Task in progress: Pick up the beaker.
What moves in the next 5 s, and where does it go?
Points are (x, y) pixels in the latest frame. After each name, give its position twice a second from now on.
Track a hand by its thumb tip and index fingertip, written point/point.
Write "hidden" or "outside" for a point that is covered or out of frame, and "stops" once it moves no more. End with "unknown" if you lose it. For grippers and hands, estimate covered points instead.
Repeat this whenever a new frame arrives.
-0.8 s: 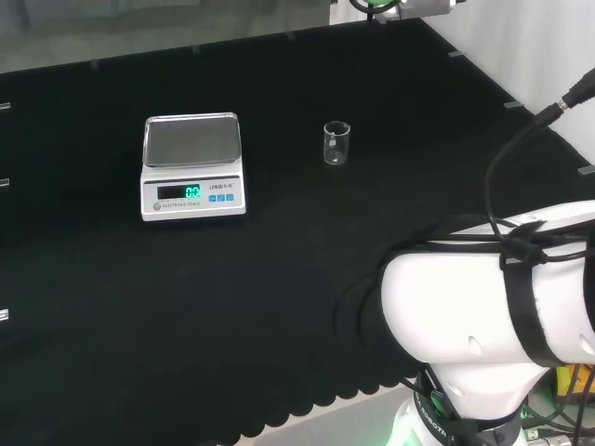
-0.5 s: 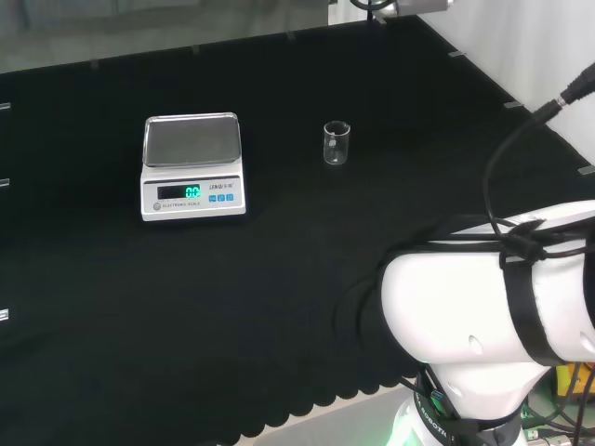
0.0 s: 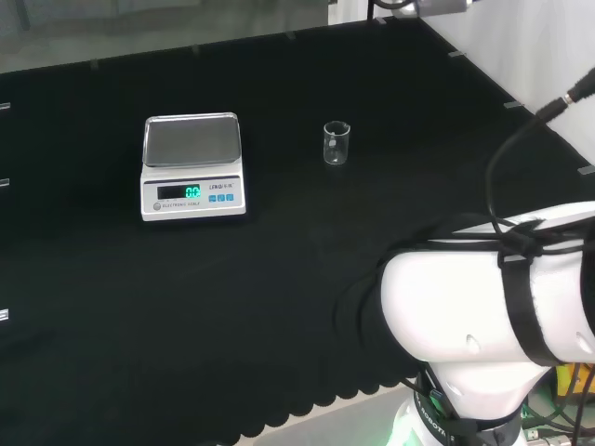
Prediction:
five-fingered robot hand: outside outside outside (310, 46)/(370, 41) (308, 61)/(365, 54) (305, 86)/(358, 76) (306, 99)/(355, 88) (308, 109)/(355, 97) (310, 119)/(355, 107) (315, 127)/(358, 114) (319, 135)/(359, 122)

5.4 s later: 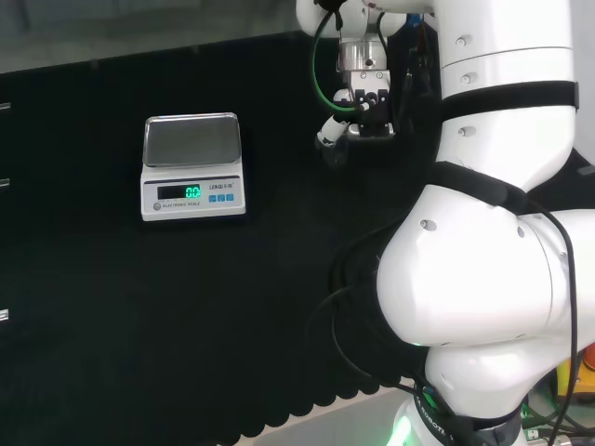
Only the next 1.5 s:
robot's hand: (326, 131) (339, 133) (333, 134) (328, 130)

